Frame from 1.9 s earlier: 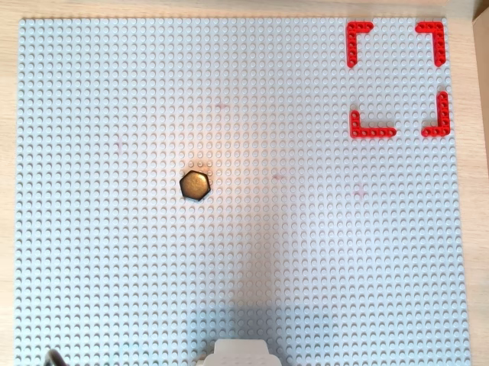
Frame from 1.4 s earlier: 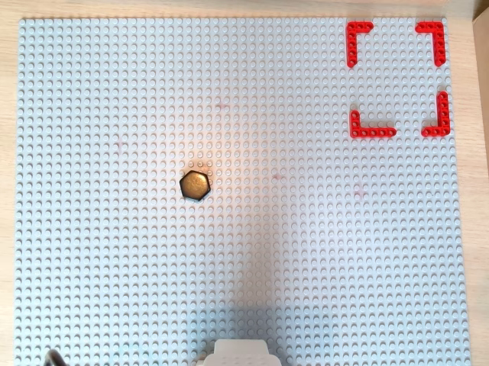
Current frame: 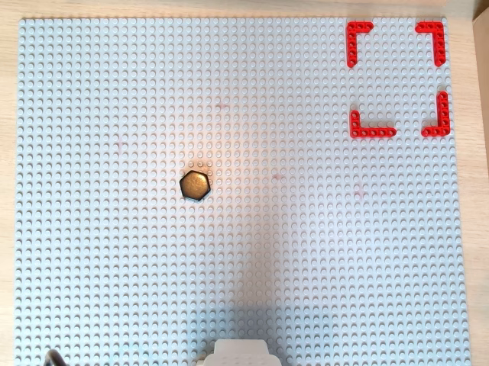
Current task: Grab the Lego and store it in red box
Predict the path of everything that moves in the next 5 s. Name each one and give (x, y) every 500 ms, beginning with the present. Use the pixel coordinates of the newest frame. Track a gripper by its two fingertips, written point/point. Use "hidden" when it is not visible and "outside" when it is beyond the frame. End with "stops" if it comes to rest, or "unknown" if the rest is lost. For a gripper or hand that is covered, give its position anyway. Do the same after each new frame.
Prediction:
white robot gripper: outside outside outside (151, 297)/(196, 290) (160, 255)/(204, 244) (170, 213)/(212, 198) (170, 205)/(209, 191) (170, 196)/(206, 184) (173, 191)/(208, 180) (182, 191)/(218, 181) (179, 195)/(213, 185)

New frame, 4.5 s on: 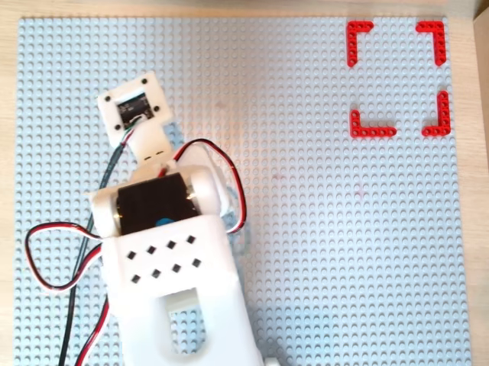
white robot gripper: (182, 191)/(218, 181) (179, 195)/(213, 185) (179, 194)/(211, 185) (181, 192)/(210, 183) (219, 178)/(246, 173) (311, 146)/(338, 150) (384, 117)/(412, 128) (380, 99)/(407, 111) (377, 113)/(407, 125) (372, 146)/(410, 161) (368, 180)/(413, 197)

